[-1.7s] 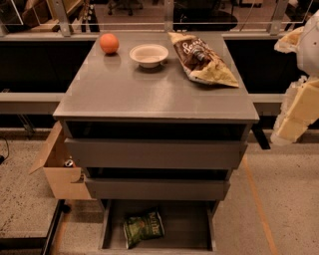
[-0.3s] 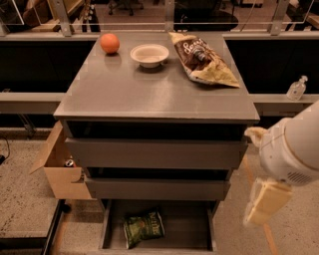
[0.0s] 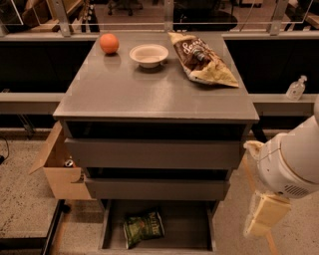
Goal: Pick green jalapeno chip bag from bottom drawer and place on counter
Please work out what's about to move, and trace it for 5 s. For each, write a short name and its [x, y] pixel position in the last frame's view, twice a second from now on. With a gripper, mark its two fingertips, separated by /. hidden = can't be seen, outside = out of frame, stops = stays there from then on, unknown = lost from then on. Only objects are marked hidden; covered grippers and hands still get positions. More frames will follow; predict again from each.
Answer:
robot gripper with tan fingers: [244, 145]/[248, 235] [245, 157]/[244, 244] [236, 180]/[231, 251] [225, 201]/[216, 253] [220, 208]/[206, 253] [216, 207]/[202, 253] [205, 206]/[189, 253] [193, 209]/[176, 253] [186, 208]/[166, 253] [186, 208]/[166, 253] [184, 210]/[166, 253]

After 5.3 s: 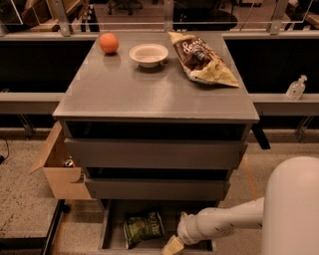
green jalapeno chip bag: [144, 228] [144, 228] [144, 228] [143, 228] [143, 228] [143, 227] [143, 225] [143, 222] [141, 222] [138, 223] [135, 224]
robot gripper with tan fingers: [182, 213]/[164, 253] [176, 213]/[159, 252] [170, 211]/[152, 248] [165, 209]/[147, 244] [162, 209]/[146, 242] [159, 210]/[146, 239] [157, 213]/[149, 231] [155, 218]/[152, 225] [154, 220]/[153, 224] [153, 220]/[153, 224] [151, 225]/[151, 228]

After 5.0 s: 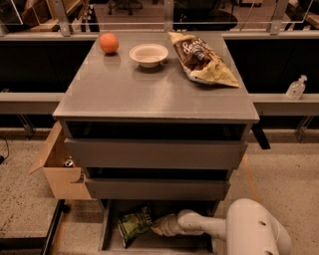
green jalapeno chip bag: [135, 224] [143, 225] [147, 223] [150, 221] [154, 220] [152, 212] [153, 207] [144, 200] [134, 192] [128, 185] [127, 178]
robot gripper with tan fingers: [151, 225]/[151, 228] [154, 218]/[154, 221] [155, 214]/[156, 218] [157, 212]/[157, 216] [158, 210]/[159, 214] [159, 203]/[159, 208] [160, 197]/[160, 203] [151, 188]/[151, 194] [141, 178]/[142, 184] [135, 169]/[136, 176] [135, 162]/[136, 169]

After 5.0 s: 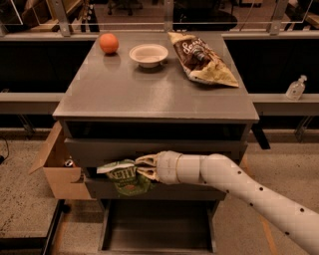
green jalapeno chip bag: [127, 178] [126, 155] [123, 143] [116, 136] [108, 118] [101, 96] [100, 68] [101, 62] [100, 62] [102, 62] [120, 79]
robot gripper with tan fingers: [135, 162]/[136, 169] [133, 134]/[135, 142] [129, 119]/[132, 127] [120, 109]/[123, 118] [112, 88]/[116, 96] [105, 60]/[109, 68] [100, 33]/[104, 40] [102, 30]/[106, 38] [100, 29]/[105, 37] [95, 22]/[107, 45] [96, 0]/[124, 67]

